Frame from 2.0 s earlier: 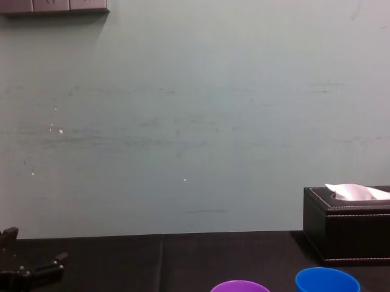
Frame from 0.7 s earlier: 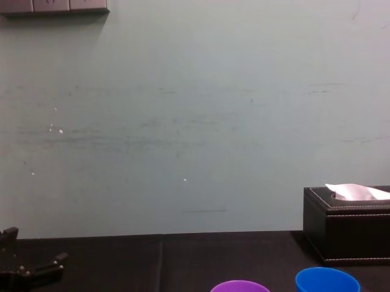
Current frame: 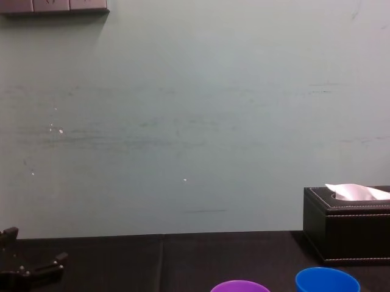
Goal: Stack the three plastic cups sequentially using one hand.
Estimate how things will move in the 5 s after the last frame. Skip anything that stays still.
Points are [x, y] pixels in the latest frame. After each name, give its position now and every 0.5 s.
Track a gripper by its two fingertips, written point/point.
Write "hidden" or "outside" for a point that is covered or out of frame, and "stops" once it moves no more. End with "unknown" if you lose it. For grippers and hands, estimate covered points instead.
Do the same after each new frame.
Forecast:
yellow-green plastic cup: hidden hidden hidden hidden hidden hidden hidden [327, 280] [306, 253] [278, 243] [256, 248]
right gripper: outside outside outside outside outside outside outside [308, 280]/[334, 275] [287, 249]/[315, 233] [258, 238]/[286, 218] [235, 244]/[263, 223]

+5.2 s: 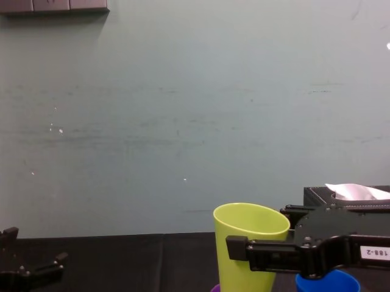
yellow-green plastic cup: [250, 251] [246, 255] [243, 265] [242, 274] [243, 278] [240, 289] stops
right gripper: [230, 247]/[257, 226] [226, 251]/[253, 230] [223, 262]/[250, 240] [223, 274]/[249, 249] [222, 277]/[252, 248] [228, 282]/[265, 240] [271, 284]/[307, 243] [313, 286]/[348, 247] [347, 290]/[379, 262] [346, 291]/[377, 281] [330, 291]/[363, 291]

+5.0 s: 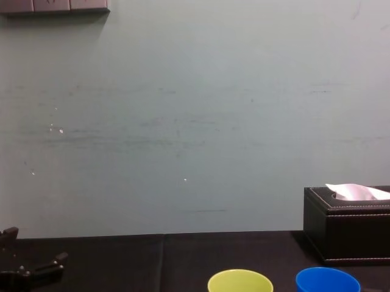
blue plastic cup: [327, 288] [327, 288] [327, 288] [327, 288] [328, 288] [329, 288] [331, 280] [334, 259] [316, 227] [280, 219] [251, 228]
right gripper: [330, 291]/[363, 291] [314, 291]/[347, 291] [305, 291]/[338, 291] [300, 291]/[333, 289] [300, 291]/[331, 290] [303, 291]/[329, 291] [304, 284]/[331, 279] [307, 265]/[335, 246] [287, 229]/[316, 211] [251, 221]/[281, 203] [222, 231]/[253, 211]

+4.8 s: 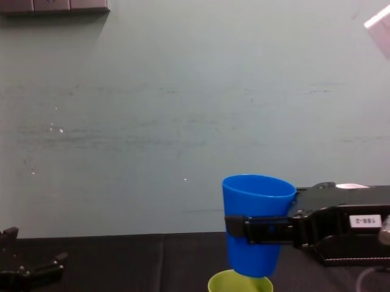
blue plastic cup: [257, 223] [243, 236] [243, 242] [240, 249] [238, 257] [239, 261] [240, 280] [241, 284] stops
right gripper: [227, 225]/[258, 206] [214, 240]/[244, 219] [214, 245]/[244, 225] [211, 252]/[241, 232] [210, 261]/[239, 240] [210, 267]/[239, 244] [208, 270]/[243, 238] [216, 257]/[253, 225] [238, 254]/[275, 229] [278, 273]/[313, 260] [318, 291]/[352, 291]

